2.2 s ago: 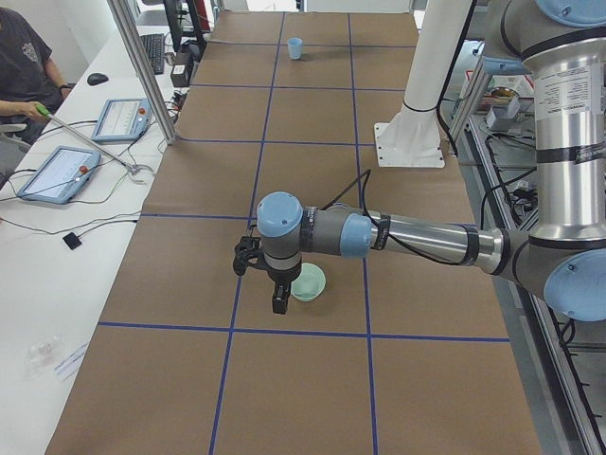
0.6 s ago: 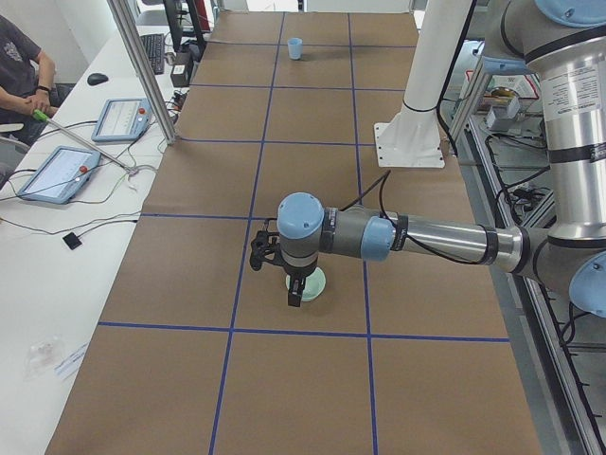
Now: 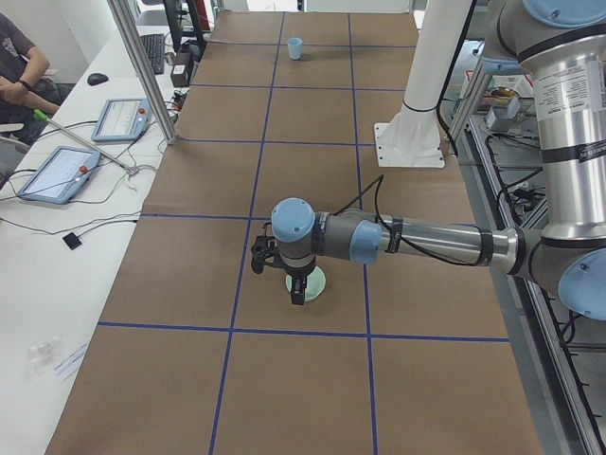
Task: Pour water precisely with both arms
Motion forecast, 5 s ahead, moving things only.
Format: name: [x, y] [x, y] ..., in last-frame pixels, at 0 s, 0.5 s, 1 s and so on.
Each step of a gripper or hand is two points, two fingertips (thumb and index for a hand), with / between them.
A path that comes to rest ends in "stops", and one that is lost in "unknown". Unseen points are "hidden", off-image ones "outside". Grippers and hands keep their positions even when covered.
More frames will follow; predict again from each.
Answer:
pale green bowl: [307, 282] hidden hidden hidden hidden hidden hidden [295, 132] [287, 133] [279, 134] [279, 134]
hand on the left: [23, 86]/[27, 95] [22, 86]/[26, 94] [21, 85]/[25, 93] [20, 84]/[25, 93] [20, 85]/[25, 93] [20, 85]/[25, 94] [23, 88]/[29, 95] [28, 91]/[35, 98] [31, 87]/[37, 94] stops
robot's left gripper: [300, 299]/[304, 267] [298, 308]/[303, 278] [299, 312]/[303, 284] [301, 310]/[304, 290] [294, 286]/[294, 285] [282, 234]/[282, 233] [298, 174]/[298, 173] [299, 139]/[299, 139] [288, 139]/[288, 139] [285, 142]/[284, 141] [285, 141]/[282, 128]
robot's right gripper: [302, 9]/[302, 3] [302, 10]/[303, 5] [303, 12]/[303, 6] [303, 13]/[303, 7] [303, 13]/[303, 8] [303, 16]/[303, 10] [301, 18]/[301, 13] stops

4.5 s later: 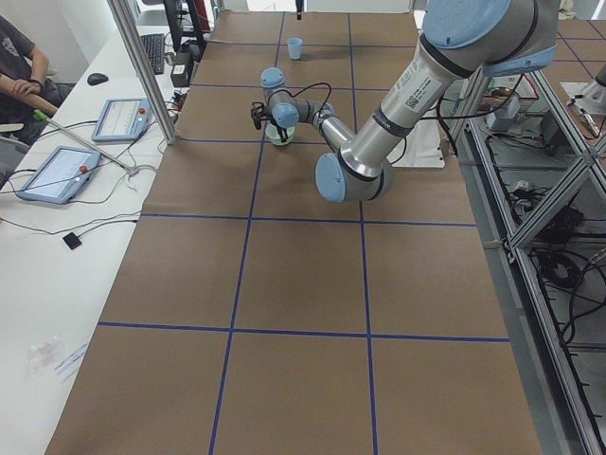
robot's left gripper: [285, 142]/[284, 141] [285, 141]/[282, 128] [294, 147]/[290, 128] [292, 149]/[286, 130] stops
robot's right gripper: [301, 19]/[301, 14] [301, 20]/[300, 15] [306, 25]/[301, 20] [313, 27]/[305, 21] [311, 30]/[303, 24] [311, 37]/[302, 31] [310, 44]/[300, 37] [304, 46]/[295, 40] [302, 49]/[293, 42] [300, 51]/[292, 45] [295, 51]/[289, 46]

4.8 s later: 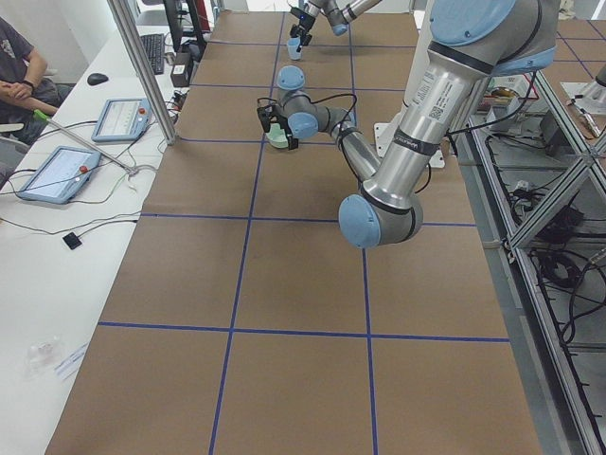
light blue cup: [294, 48] [281, 57] [269, 66] [274, 79] [280, 92] [284, 103] [282, 106] stops
hand on the left: [26, 85]/[30, 93] [25, 87]/[29, 94] [24, 88]/[28, 96] [22, 86]/[27, 95] [20, 85]/[25, 94] [22, 86]/[27, 95] [37, 95]/[41, 103] [52, 105]/[55, 111] [57, 107]/[61, 113] stops
hand on the right: [17, 87]/[11, 95] [17, 89]/[11, 96] [16, 90]/[10, 98] [14, 89]/[8, 97] [11, 89]/[6, 97] [14, 89]/[9, 97] [36, 91]/[35, 98] [58, 93]/[60, 98] [64, 93]/[68, 98] stops
robot's left gripper: [291, 149]/[284, 130] [289, 155]/[282, 135] [284, 195]/[284, 174] [279, 208]/[282, 187] stops
robot's right gripper: [299, 51]/[292, 46] [284, 53]/[278, 48] [274, 68]/[268, 62] [280, 94]/[273, 84] [287, 104]/[280, 92] [289, 111]/[282, 99] [287, 113]/[278, 101] stops

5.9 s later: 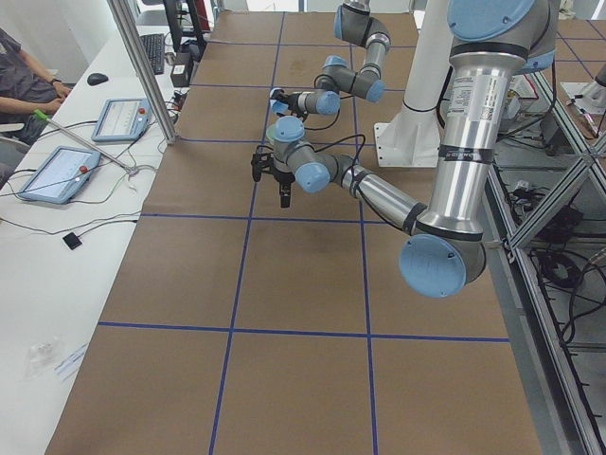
light blue cup: [277, 101] [277, 101] [279, 90] [281, 70] [284, 50] [289, 42] [296, 48] [304, 53] [306, 54] stops
hand on the left: [61, 100]/[64, 105] [61, 101]/[64, 106] [59, 103]/[62, 109] [57, 106]/[59, 113] [55, 109]/[55, 116] [55, 110]/[54, 118] [56, 109]/[56, 117] [58, 108]/[58, 116] [55, 110]/[55, 117] [53, 111]/[52, 119] [51, 112]/[50, 120]
robot's right gripper: [284, 104]/[273, 96] [283, 105]/[273, 97] [285, 99]/[277, 86] [284, 71]/[279, 58] [286, 51]/[283, 40] [291, 45]/[290, 38] [298, 51]/[297, 46] [306, 55]/[304, 49] [309, 56]/[307, 50] stops

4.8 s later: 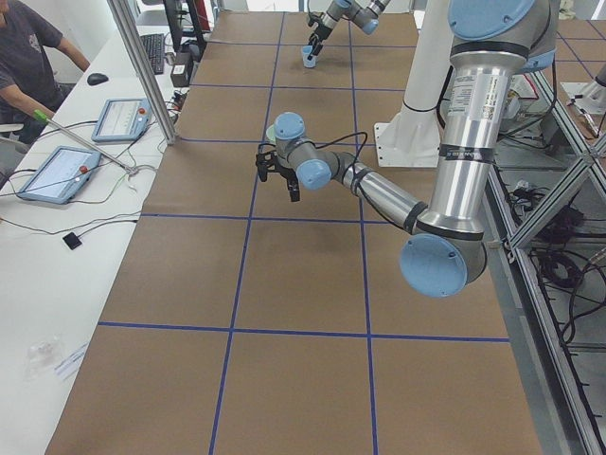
pale green bowl: [279, 135] [279, 135] [279, 135] [279, 135] [279, 135] [279, 135] [279, 135] [281, 133] [283, 131] [288, 141] [300, 179]
robot's left gripper: [294, 200]/[290, 178] [294, 200]/[290, 179] [293, 198]/[289, 176] [291, 173]/[284, 152] [288, 154]/[282, 136] [288, 153]/[285, 136] [290, 152]/[288, 137] [289, 148]/[288, 143] [288, 138]/[288, 138] [300, 182]/[300, 181] [309, 235]/[309, 234]
robot's right gripper: [310, 59]/[308, 51] [310, 59]/[308, 50] [309, 54]/[307, 45] [301, 43]/[300, 35] [286, 24]/[286, 17] [287, 12]/[284, 5] stops

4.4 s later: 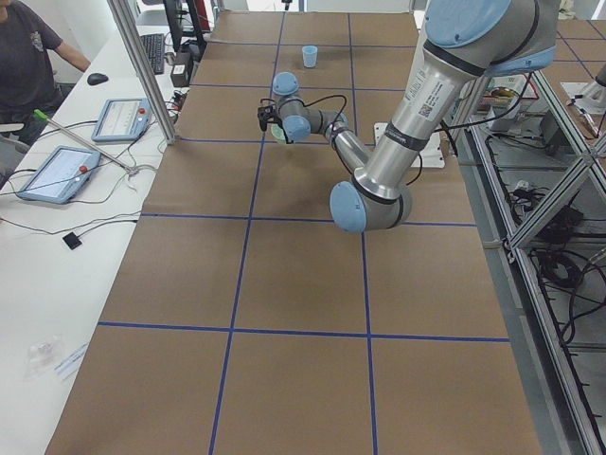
pale green bowl: [285, 130] [297, 168] [309, 207] [318, 238] [319, 240] [320, 243] [320, 243] [320, 243] [320, 243] hidden hidden
hand on the left: outside outside outside [53, 107]/[52, 114] [60, 75]/[62, 83] [66, 44]/[72, 51] [67, 42]/[73, 50] [67, 43]/[74, 50] [68, 43]/[75, 51] [75, 55]/[81, 59] [81, 65]/[88, 67]
hand on the right: outside outside outside outside outside [57, 42]/[52, 36] [57, 43]/[53, 37] [58, 43]/[53, 38] [59, 44]/[54, 39] [69, 56]/[64, 57] [79, 67]/[75, 76]
robot's left gripper: [296, 166]/[296, 166] [307, 222]/[307, 221] [315, 248]/[316, 248] [319, 247]/[319, 247] [319, 247]/[319, 246] [318, 245]/[319, 232] [295, 233]/[299, 207] [266, 276]/[277, 247] [272, 298]/[280, 267] [278, 312]/[283, 280] [277, 318]/[283, 286]
robot's right gripper: [288, 10]/[285, 3] [288, 10]/[285, 3] [288, 10]/[285, 3] [289, 10]/[285, 3] [289, 10]/[286, 3] [288, 10]/[285, 3] [288, 9]/[285, 2] [292, 11]/[290, 4] [298, 7]/[298, 0] stops

